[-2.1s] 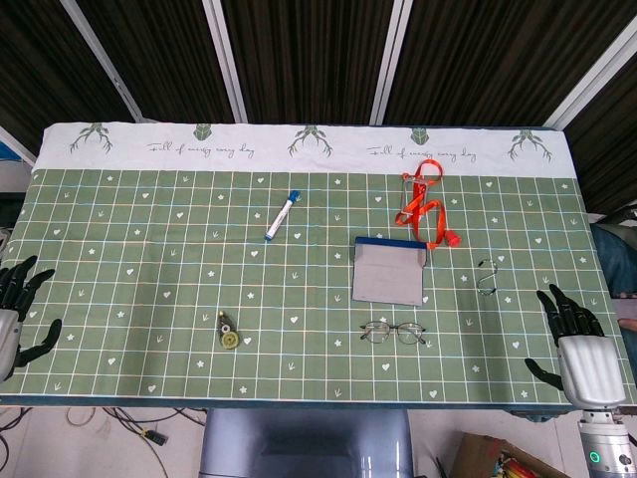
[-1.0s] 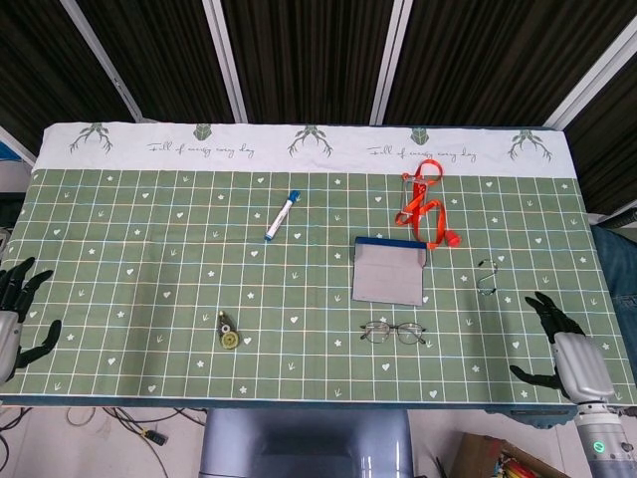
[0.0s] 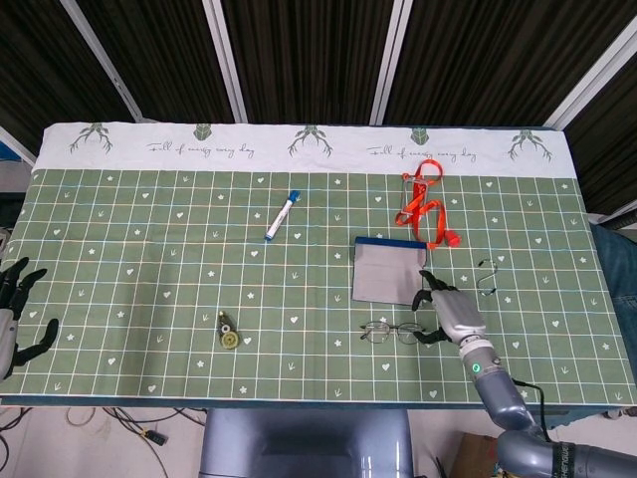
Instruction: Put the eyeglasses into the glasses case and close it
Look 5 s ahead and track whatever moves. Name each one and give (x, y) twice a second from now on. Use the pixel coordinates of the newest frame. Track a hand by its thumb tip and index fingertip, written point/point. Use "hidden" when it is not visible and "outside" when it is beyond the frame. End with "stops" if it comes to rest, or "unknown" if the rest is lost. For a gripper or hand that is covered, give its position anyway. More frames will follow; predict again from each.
thin-framed eyeglasses: (393, 333) (393, 333) (393, 333) (393, 329) (393, 327) (394, 325) (394, 324) (393, 323) (391, 319) (392, 298) (394, 276)
right robot hand: (414, 333)/(413, 310) (396, 332)/(397, 316) (390, 332)/(392, 321) (390, 325)/(392, 319) (391, 324)/(393, 319) (393, 322)/(393, 319) (393, 322)/(393, 318) (392, 321)/(393, 317) (390, 317)/(391, 313) (391, 295)/(391, 291) (393, 274)/(393, 271)

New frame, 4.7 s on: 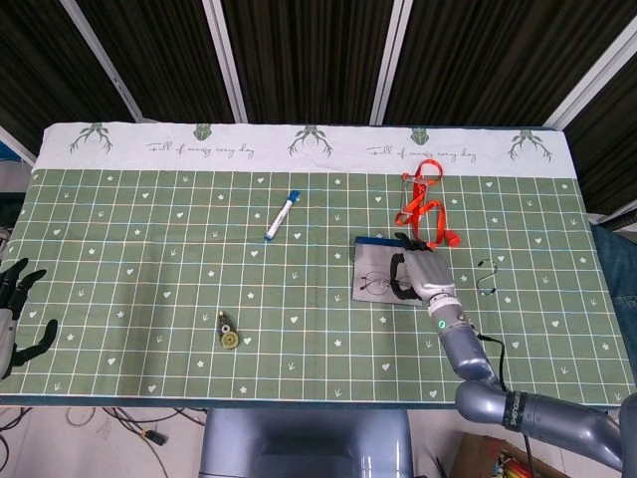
thin-framed eyeglasses: (393, 285) (395, 271) (396, 260) (391, 260) (387, 257) (386, 255) (388, 260) stops
right robot hand: (392, 282)/(392, 278) (394, 269)/(394, 266) (394, 259)/(395, 256) (390, 258)/(391, 255) (385, 255)/(386, 252) (384, 253)/(385, 250) (387, 257)/(388, 247) (390, 264)/(388, 236) (400, 272)/(391, 245) (401, 287)/(389, 268) (400, 286)/(388, 268)

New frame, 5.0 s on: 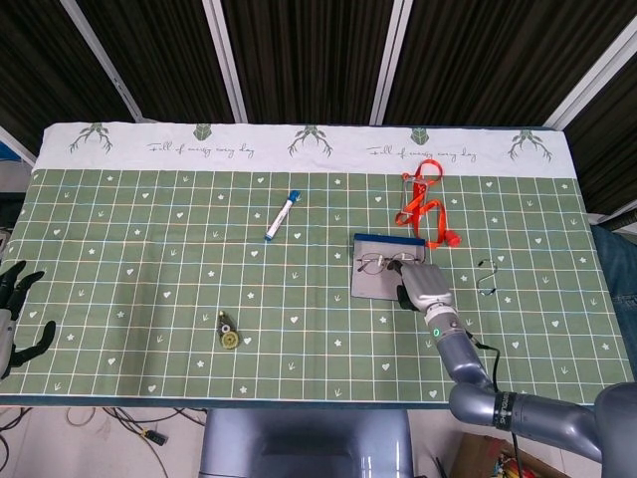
thin-framed eyeglasses: (389, 264) (391, 261) (392, 253) (393, 250) stops
right robot hand: (400, 286)/(388, 268) (402, 281)/(387, 263) (401, 274)/(388, 253) (403, 268)/(390, 248) (402, 284)/(392, 248) (400, 304)/(391, 259) (395, 306)/(387, 264) (392, 303)/(385, 262) (391, 301)/(385, 262) (392, 298)/(385, 265) (394, 288)/(386, 271)

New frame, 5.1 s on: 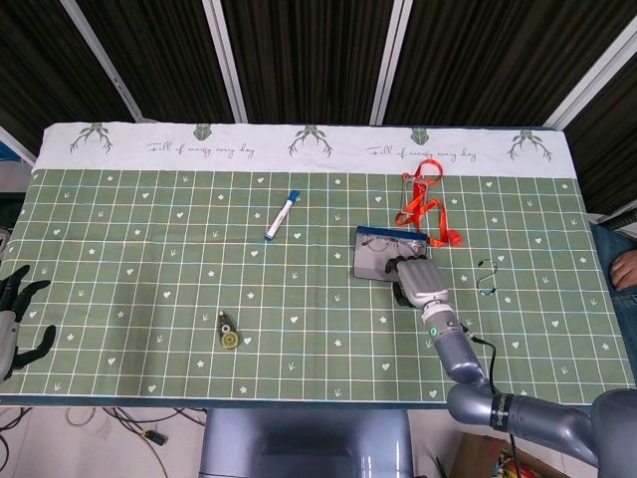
thin-framed eyeglasses: (393, 245) (393, 246) (393, 246) (393, 246) (391, 250) (390, 251) (390, 251) (389, 252) (386, 261) (384, 273) hidden
blue folding glasses case: (391, 256) (390, 252) (390, 259) (390, 255) (389, 255) (388, 258) (388, 258) (387, 258) (384, 263) (381, 272) (378, 270)
right robot hand: (395, 283)/(386, 272) (397, 274)/(388, 268) (390, 287)/(386, 267) (388, 280)/(387, 273) (387, 276)/(387, 273) (382, 281)/(382, 275) (381, 280)/(381, 275) (380, 279)/(380, 276) (381, 282)/(381, 279) (380, 284)/(380, 278) (375, 275)/(374, 264)

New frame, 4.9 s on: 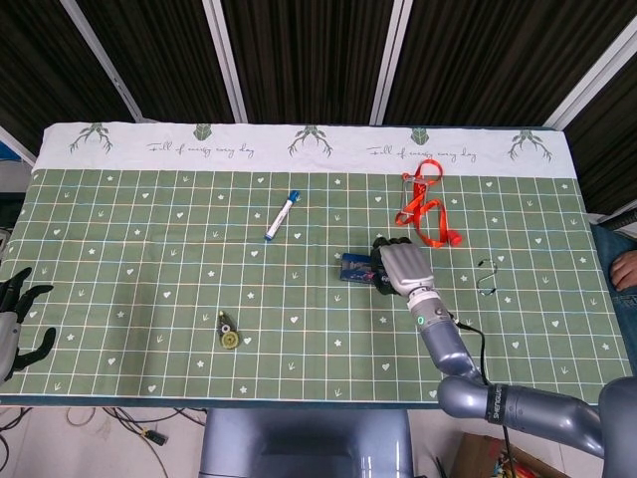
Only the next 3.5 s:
blue folding glasses case: (378, 271) (376, 268) (381, 262) (386, 259) stops
left robot hand: (54, 329)/(53, 287) (54, 329)/(53, 287) (54, 330)/(53, 288) (54, 330)/(53, 288) (54, 330)/(54, 288) (53, 329)/(53, 287) (53, 327)/(50, 284) (52, 323)/(45, 276)
right robot hand: (375, 278)/(374, 267) (375, 266)/(373, 258) (379, 256)/(379, 248) (385, 250)/(385, 244) (400, 252)/(387, 224) (400, 268)/(392, 220) (414, 294)/(412, 229) (471, 345)/(478, 275)

